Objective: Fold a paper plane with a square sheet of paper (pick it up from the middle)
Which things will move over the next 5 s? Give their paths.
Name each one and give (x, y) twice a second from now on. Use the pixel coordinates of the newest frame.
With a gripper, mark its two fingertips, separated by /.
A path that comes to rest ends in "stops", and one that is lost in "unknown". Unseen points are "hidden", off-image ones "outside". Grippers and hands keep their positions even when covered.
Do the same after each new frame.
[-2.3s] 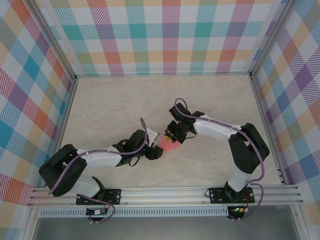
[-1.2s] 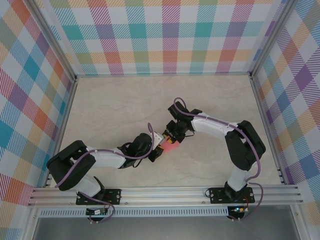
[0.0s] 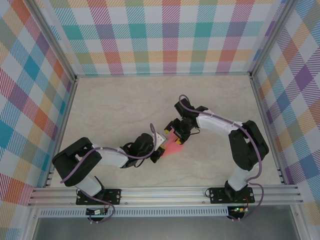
robot's left gripper: (164, 149)/(164, 149) (167, 150)/(167, 150) (170, 152)/(170, 152) (171, 154)/(171, 154) (171, 154)/(171, 154) (170, 154)/(170, 154) (168, 154)/(171, 154) (163, 147)/(168, 146) (166, 149)/(169, 149) stops
robot's right gripper: (167, 133)/(175, 140) (175, 136)/(185, 142) (175, 142)/(182, 145) (174, 143)/(180, 146) (174, 142)/(180, 145) (174, 144)/(180, 146) (173, 144)/(179, 147) stops

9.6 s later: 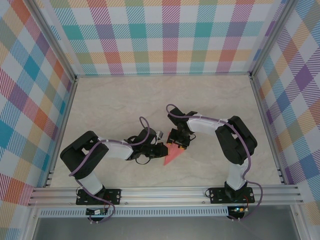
robot's right gripper: (171, 146)/(180, 149) (171, 146)/(180, 149) (172, 145)/(181, 147) (175, 141)/(176, 142) (169, 146)/(169, 146) (173, 144)/(173, 144) (179, 135)/(179, 135) (172, 142)/(172, 142) (183, 130)/(183, 130) (173, 136)/(173, 136) (173, 142)/(173, 142)

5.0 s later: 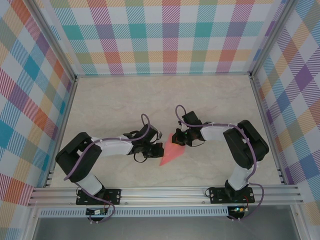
robot's left gripper: (163, 154)/(163, 154) (166, 149)/(168, 148) (165, 155)/(167, 155) (165, 156)/(167, 155) (164, 156)/(166, 155) (164, 155)/(165, 155) (164, 155)/(165, 155) (165, 153)/(167, 153) (167, 154)/(168, 154) (165, 157)/(167, 157) (165, 158)/(166, 158)

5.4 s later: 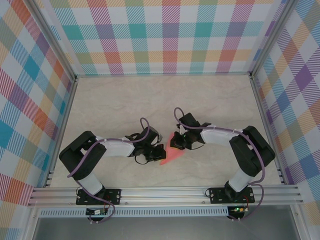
robot's left gripper: (165, 158)/(165, 158) (165, 158)/(165, 158) (165, 158)/(166, 158) (164, 161)/(165, 160) (164, 162)/(165, 162) (163, 163)/(163, 162) (163, 164)/(163, 164) (165, 160)/(165, 160) (163, 164)/(163, 164) (157, 169)/(157, 169) (164, 160)/(164, 160)
robot's right gripper: (171, 147)/(171, 147) (168, 152)/(168, 152) stops

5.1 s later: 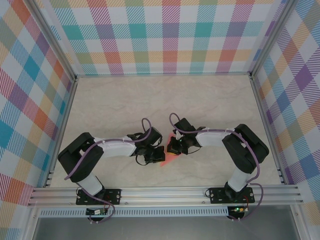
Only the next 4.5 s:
robot's left gripper: (164, 160)/(164, 160) (164, 161)/(164, 161) (164, 161)/(164, 161) (164, 162)/(164, 162) (164, 162)/(164, 162) (163, 161)/(164, 161) (157, 143)/(170, 141) (159, 144)/(169, 140) (167, 148)/(171, 146) (163, 151)/(167, 149)
robot's right gripper: (168, 153)/(168, 153) (169, 151)/(169, 151) (168, 154)/(168, 154) (174, 146)/(174, 146) (181, 137)/(181, 137) (190, 123)/(191, 124) (181, 137)/(189, 143) (176, 143)/(182, 148) (175, 141)/(180, 145) (173, 142)/(178, 145)

